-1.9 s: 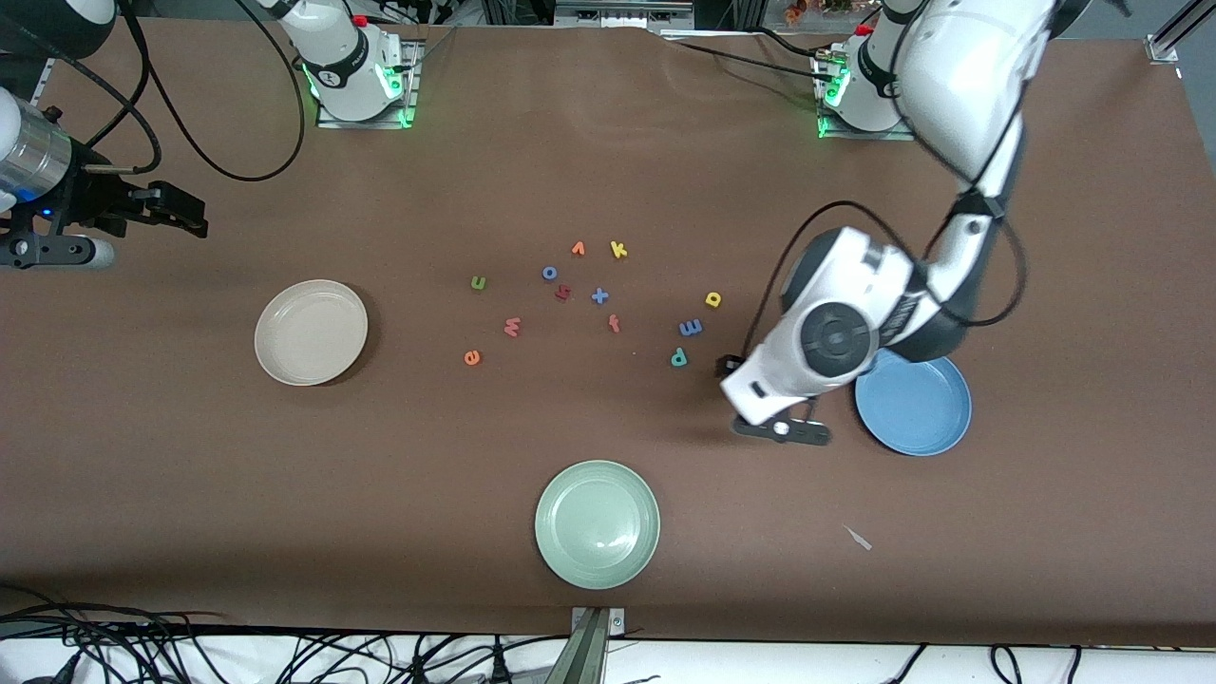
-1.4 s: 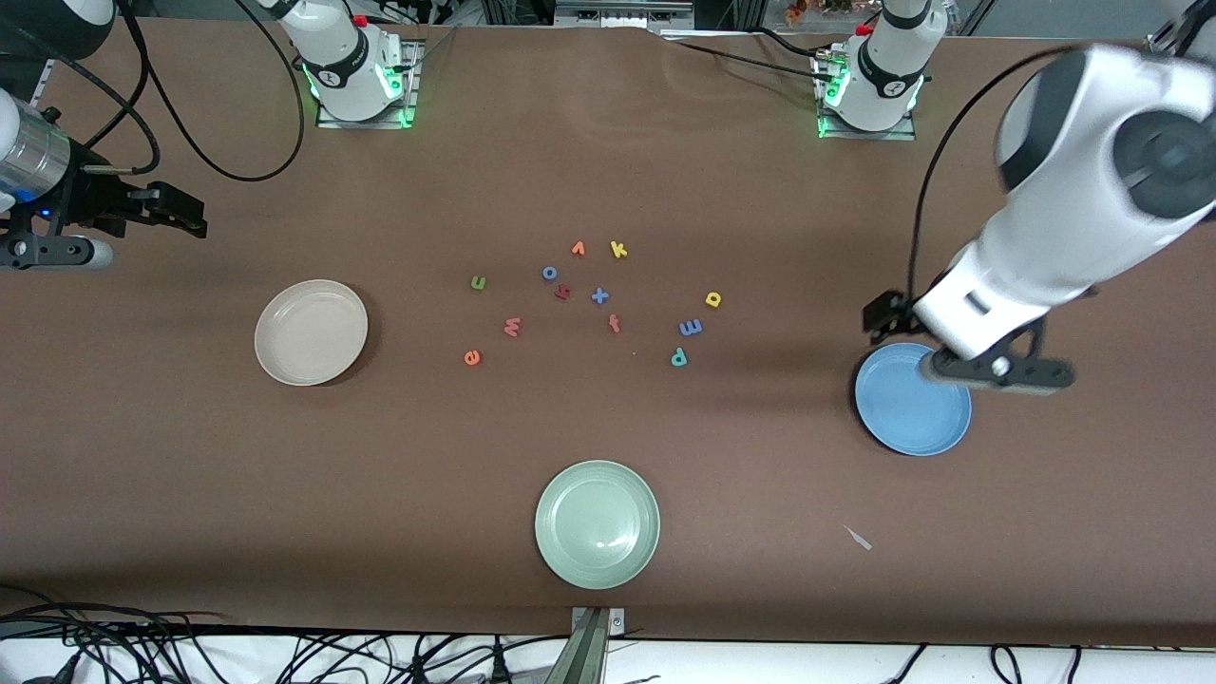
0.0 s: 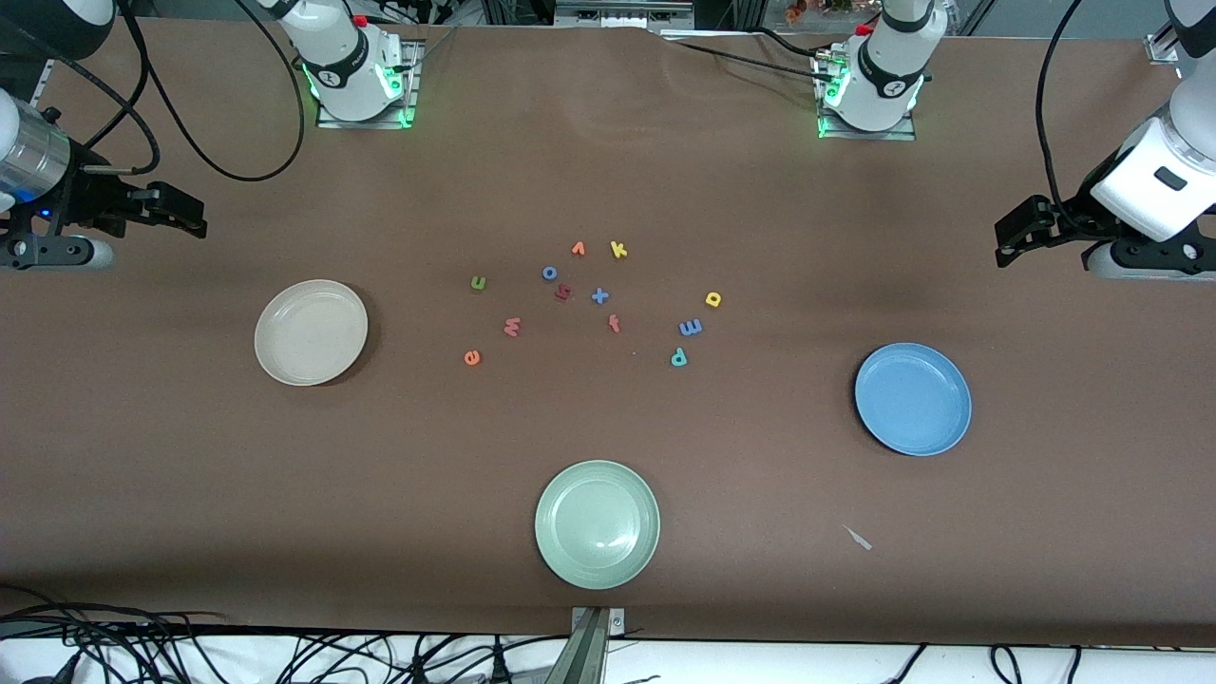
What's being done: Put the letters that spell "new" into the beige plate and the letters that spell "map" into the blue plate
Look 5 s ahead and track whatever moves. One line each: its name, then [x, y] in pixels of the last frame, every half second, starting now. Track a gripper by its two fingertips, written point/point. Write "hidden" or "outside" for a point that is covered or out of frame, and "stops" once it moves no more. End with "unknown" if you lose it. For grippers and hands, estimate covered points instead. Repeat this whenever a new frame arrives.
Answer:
robot's right gripper: [128, 231]/[202, 232] [128, 231]/[202, 232] [128, 231]/[202, 232] [128, 231]/[202, 232] [128, 231]/[202, 232] [128, 231]/[202, 231] [128, 231]/[202, 231] [137, 231]/[210, 231] [224, 252]/[293, 242] [349, 306]/[408, 293] [445, 306]/[499, 309]

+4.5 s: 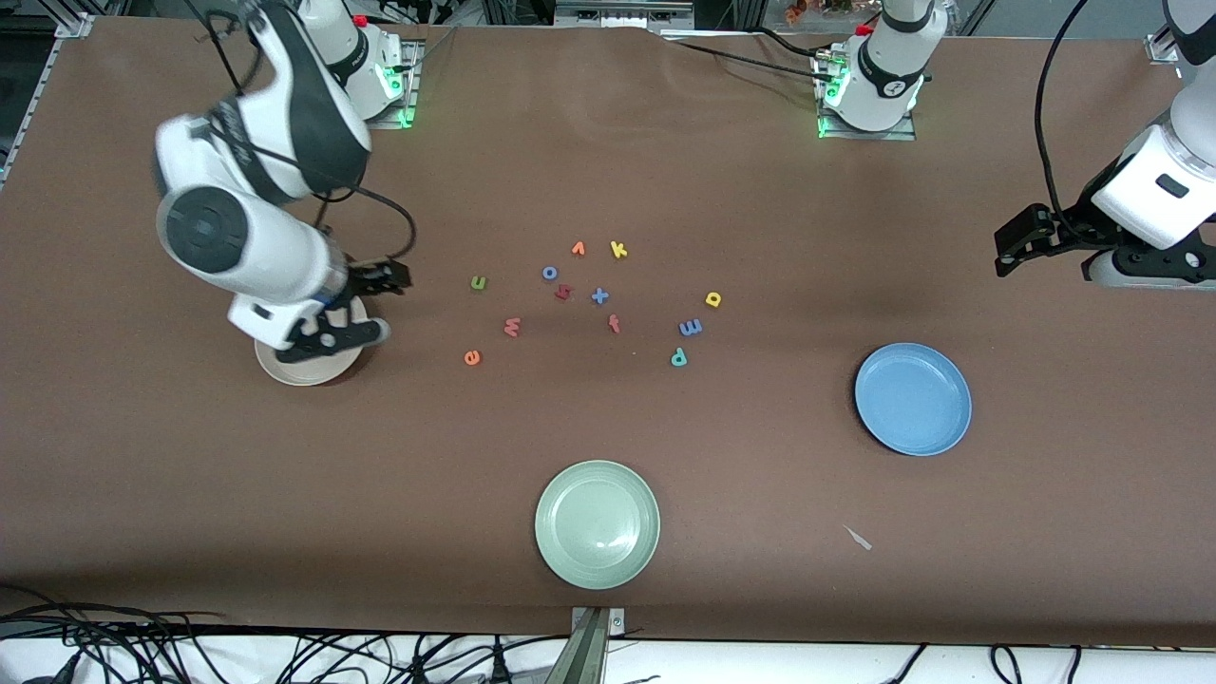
pink letter w: [513, 327] [513, 327] [513, 327] [513, 327] [513, 327] [513, 327] [493, 329] [450, 332] hidden hidden hidden
robot's left gripper: [1000, 269]/[1079, 272] [1000, 269]/[1078, 272] [995, 273]/[1073, 276] [969, 274]/[1045, 280] [844, 299]/[907, 314] [774, 305]/[832, 319] [730, 296]/[780, 312] [695, 283]/[738, 301] [692, 289]/[729, 307] [699, 295]/[719, 305] [723, 309]/[736, 316]
robot's right gripper: [337, 303]/[397, 289] [439, 306]/[493, 308] [480, 299]/[529, 309] [485, 311]/[532, 319] [489, 320]/[532, 327] [504, 326]/[522, 328] [498, 329]/[511, 331] [406, 332]/[421, 329] [331, 333]/[345, 327] [311, 329]/[342, 316] [360, 340]/[412, 327]

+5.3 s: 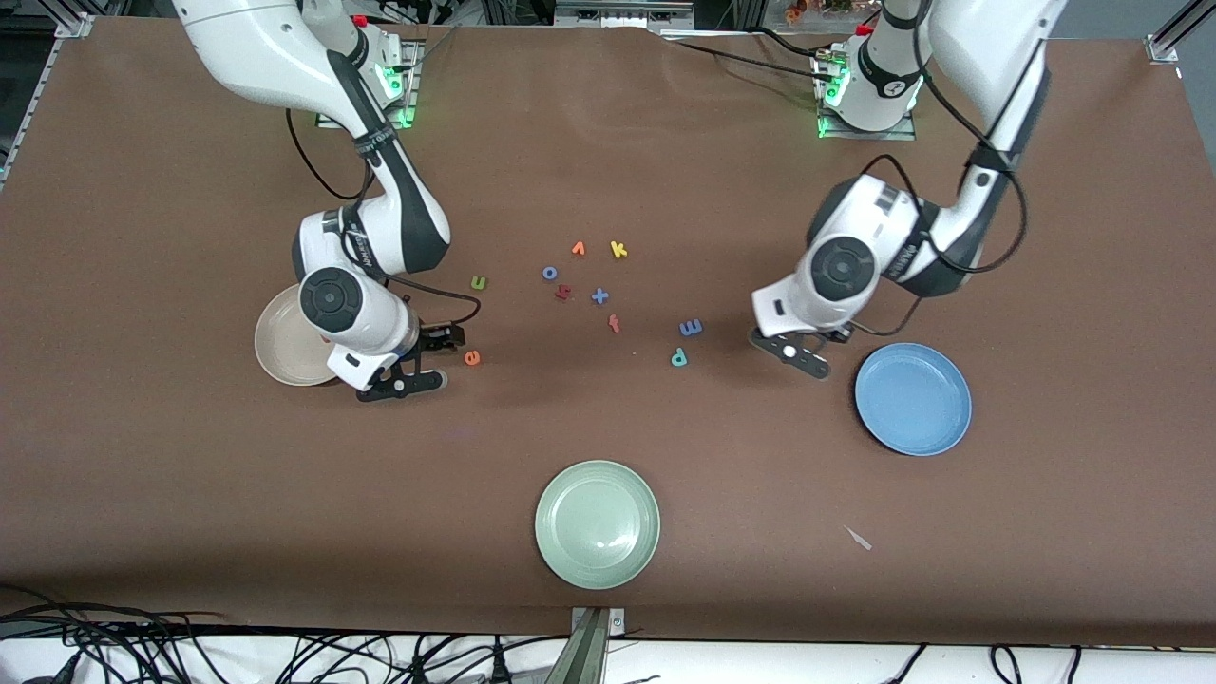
orange letter e: [471, 357] hidden hidden hidden hidden hidden hidden hidden [319, 313] stops
robot's left gripper: [792, 320]/[806, 328] [870, 357]/[884, 365] [869, 367]/[902, 385] [776, 335]/[825, 359] [679, 288]/[719, 317] [668, 303]/[697, 339] [677, 313]/[697, 342] [690, 327]/[698, 338] [782, 331]/[793, 341] [881, 354]/[894, 364] [891, 354]/[904, 362]
robot's right gripper: [400, 356]/[450, 346] [439, 360]/[488, 355] [448, 363]/[492, 358] [462, 363]/[479, 361] [466, 360]/[480, 358] [386, 352]/[401, 348] [303, 332]/[318, 326] [303, 322]/[343, 309] [370, 308]/[420, 301] [436, 286]/[483, 286] [451, 274]/[497, 275]

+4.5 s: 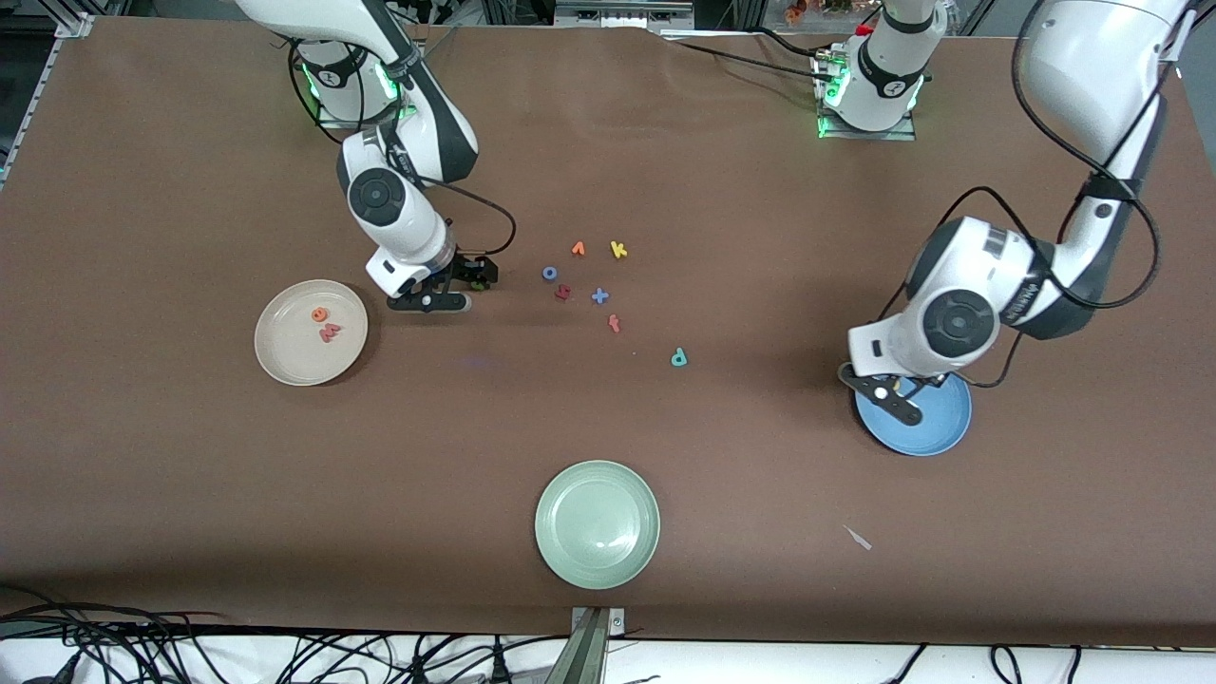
green letter n: [477, 283] hidden hidden hidden hidden hidden [334, 312] hidden [336, 313] stops
robot's left gripper: [883, 354]/[896, 364] [890, 354]/[904, 362] [893, 354]/[906, 361] [890, 364]/[904, 371] [863, 360]/[897, 380] [767, 333]/[819, 349] [679, 327]/[731, 329] [666, 348]/[711, 350] [657, 349]/[695, 352] [674, 359]/[691, 361] [700, 374]/[715, 376]
robot's right gripper: [437, 285]/[484, 285] [451, 274]/[497, 274] [456, 276]/[497, 277] [462, 281]/[493, 281] [471, 283]/[483, 283] [394, 299]/[408, 298] [315, 314]/[331, 312] [288, 325]/[338, 317] [254, 308]/[313, 296] [229, 272]/[296, 262] [213, 249]/[283, 235]

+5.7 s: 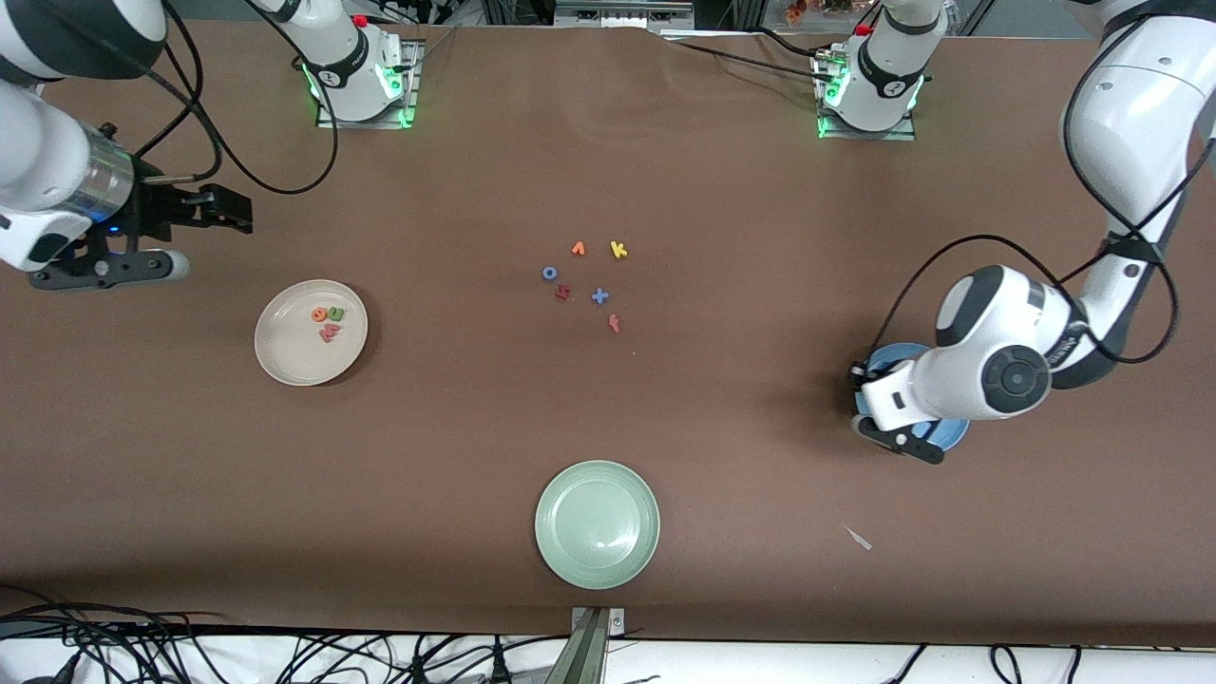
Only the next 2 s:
robot's left gripper: [855, 383]/[870, 390] [897, 381]/[924, 393] [920, 383]/[980, 407] [950, 373]/[1020, 399] [1009, 311]/[1083, 324]
robot's right gripper: [173, 234]/[246, 226] [128, 242]/[202, 240] stops

